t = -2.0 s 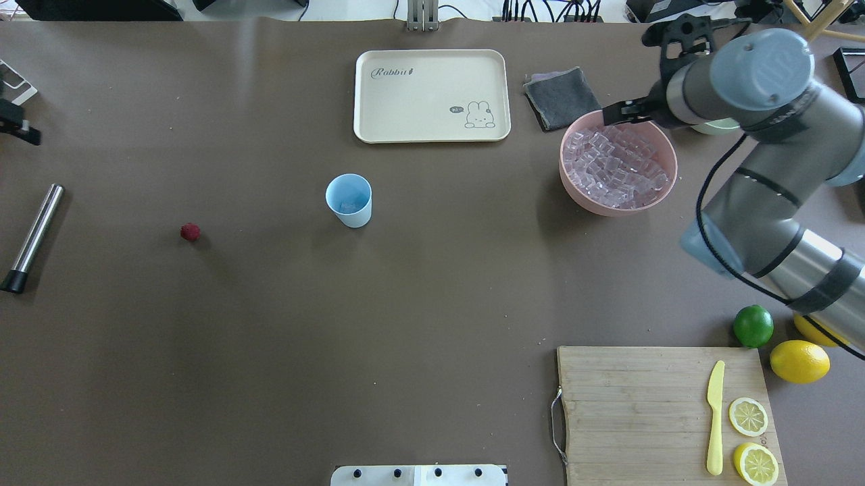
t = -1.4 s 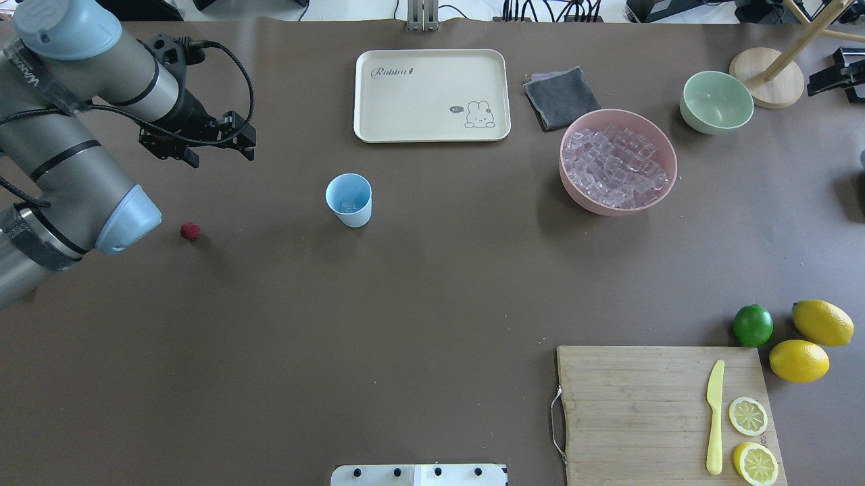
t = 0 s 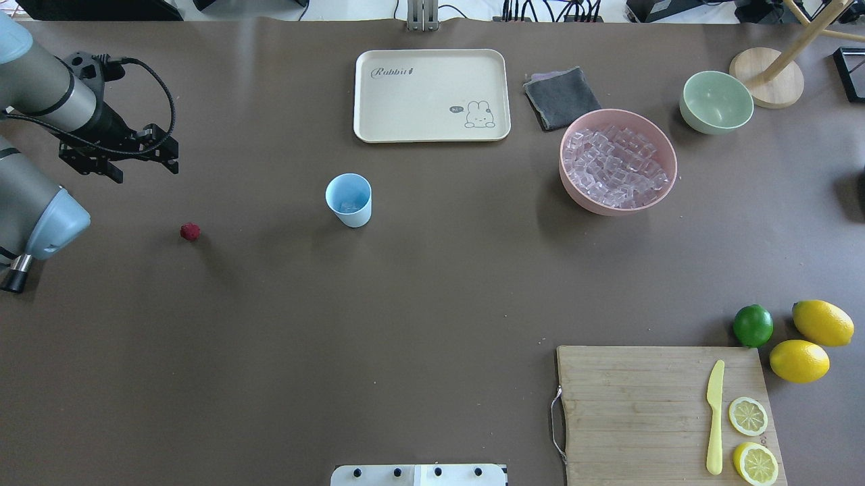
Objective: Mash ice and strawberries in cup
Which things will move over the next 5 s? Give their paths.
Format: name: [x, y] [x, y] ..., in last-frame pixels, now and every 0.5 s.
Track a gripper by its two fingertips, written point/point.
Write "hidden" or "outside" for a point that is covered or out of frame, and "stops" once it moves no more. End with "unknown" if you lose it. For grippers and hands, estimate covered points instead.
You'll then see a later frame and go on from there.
red strawberry: [191, 232] [191, 232] [192, 232] [195, 232] [208, 223] [245, 195] [296, 178] [342, 188] [353, 194] stops
robot's left gripper: [124, 178]/[174, 170] [149, 198]/[199, 196] [157, 214]/[206, 214] [171, 225]/[214, 224] [190, 229]/[207, 229] [219, 202]/[236, 201] [295, 175]/[313, 173] [329, 184]/[347, 181] [273, 180]/[321, 169] [100, 171]/[152, 171] [4, 191]/[53, 195]

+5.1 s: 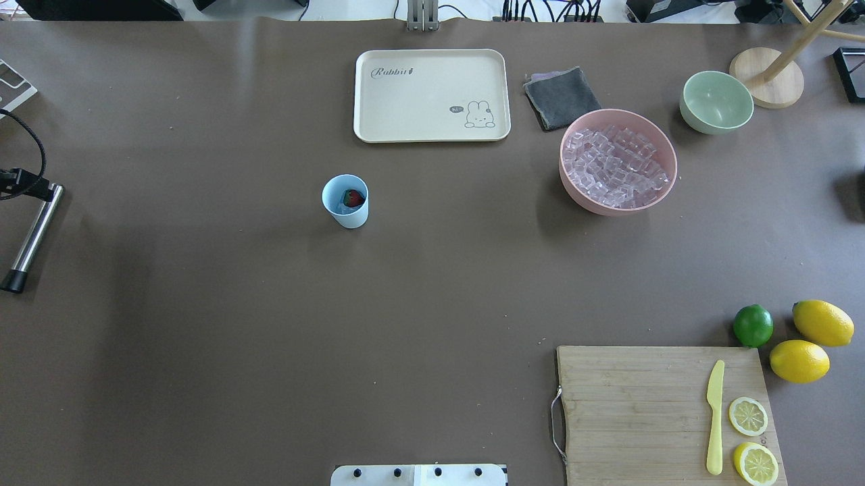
steel muddler with black tip: [34, 239] [34, 239] [34, 239] [33, 239] [59, 184] [110, 87] [203, 40] [284, 64] [339, 126] [343, 144] [341, 142]
robot's left gripper: [2, 194]/[50, 197] [15, 202]/[52, 204] [30, 207]/[56, 209] [39, 211]/[52, 212] [65, 174]/[78, 176] [109, 43]/[122, 44] outside [312, 16]/[325, 21] [345, 96]/[356, 102] [332, 110]/[342, 117] [330, 117]/[341, 124]

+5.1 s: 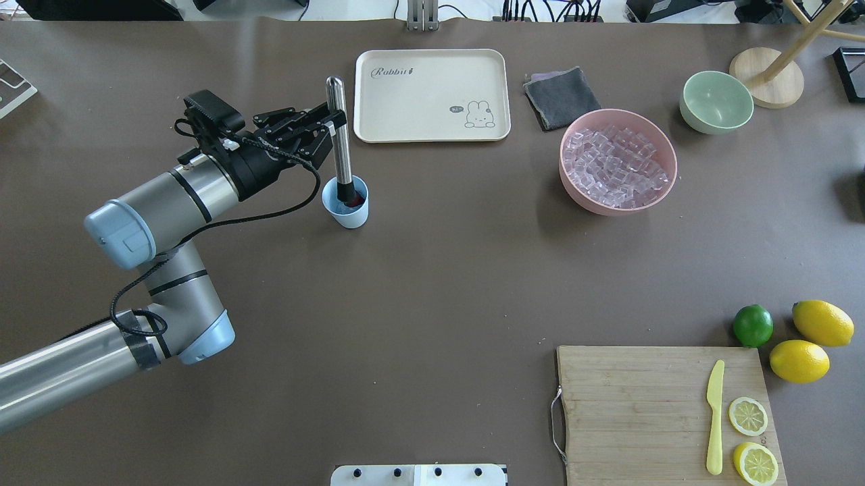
steel muddler with black tip: [341, 142] [329, 122] [335, 144] [302, 119] [253, 76] [177, 116] [92, 185] [7, 254] [0, 269] stops
robot's left gripper: [330, 109]/[341, 115] [317, 84]/[328, 90] [329, 114]/[340, 120] [329, 117]/[340, 123] [273, 37]/[285, 40] [81, 42]/[93, 38] [1, 157]/[13, 155] outside outside outside outside

